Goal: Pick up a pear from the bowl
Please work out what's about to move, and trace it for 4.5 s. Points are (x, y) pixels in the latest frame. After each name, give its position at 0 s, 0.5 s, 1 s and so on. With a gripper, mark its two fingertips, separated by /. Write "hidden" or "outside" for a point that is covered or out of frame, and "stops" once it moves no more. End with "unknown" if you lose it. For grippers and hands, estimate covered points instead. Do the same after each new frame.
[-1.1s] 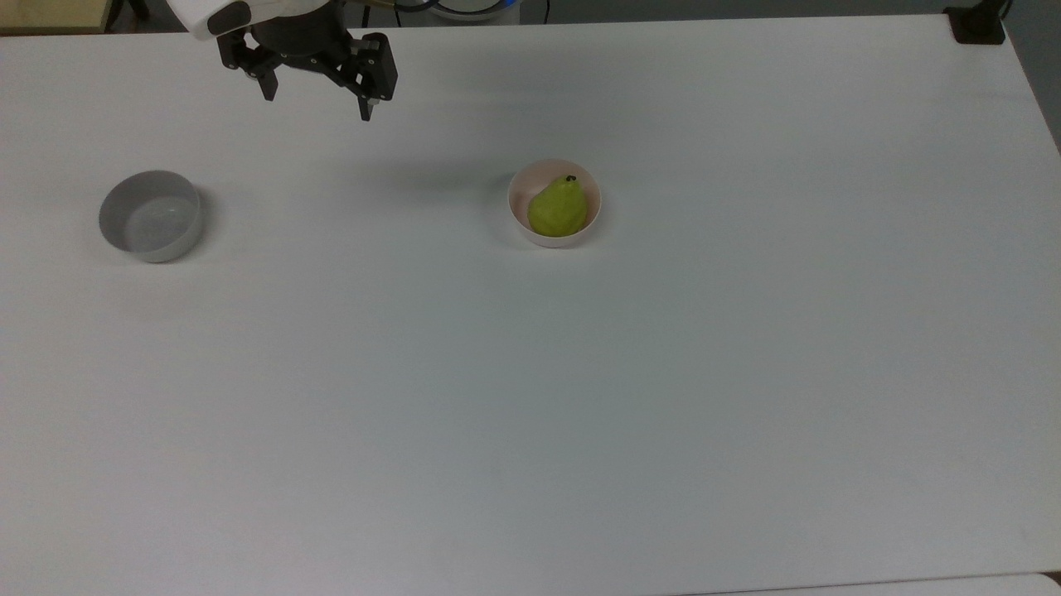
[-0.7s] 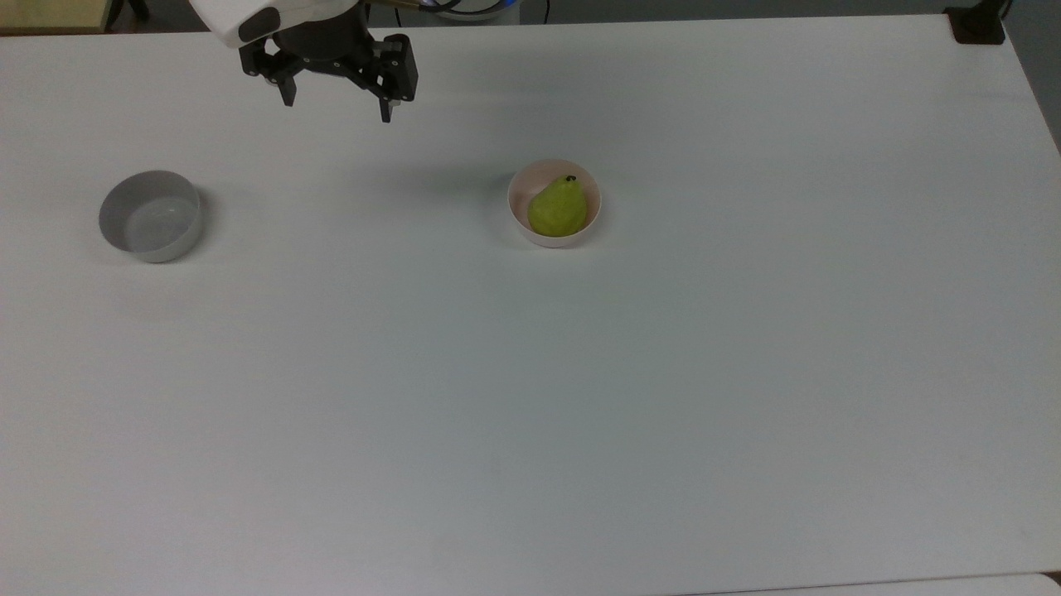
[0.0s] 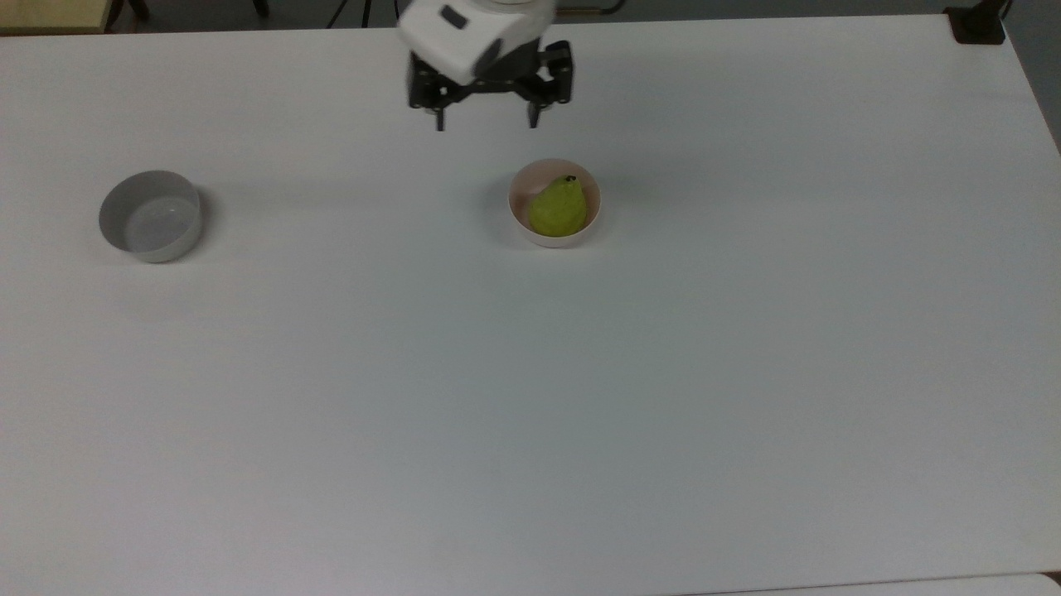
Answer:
green pear: (559, 207) (559, 207) (559, 207) (559, 207) (547, 196) (465, 164) (349, 179) (360, 238) (366, 257) (366, 260)
gripper: (448, 124)/(532, 122) (529, 178)/(600, 167) (527, 210)/(588, 193) (528, 209)/(575, 195) (530, 185)/(581, 172) (440, 154)/(499, 146) (315, 170)/(376, 168) (329, 230)/(385, 226) (325, 244)/(396, 238) (282, 180)/(364, 192)

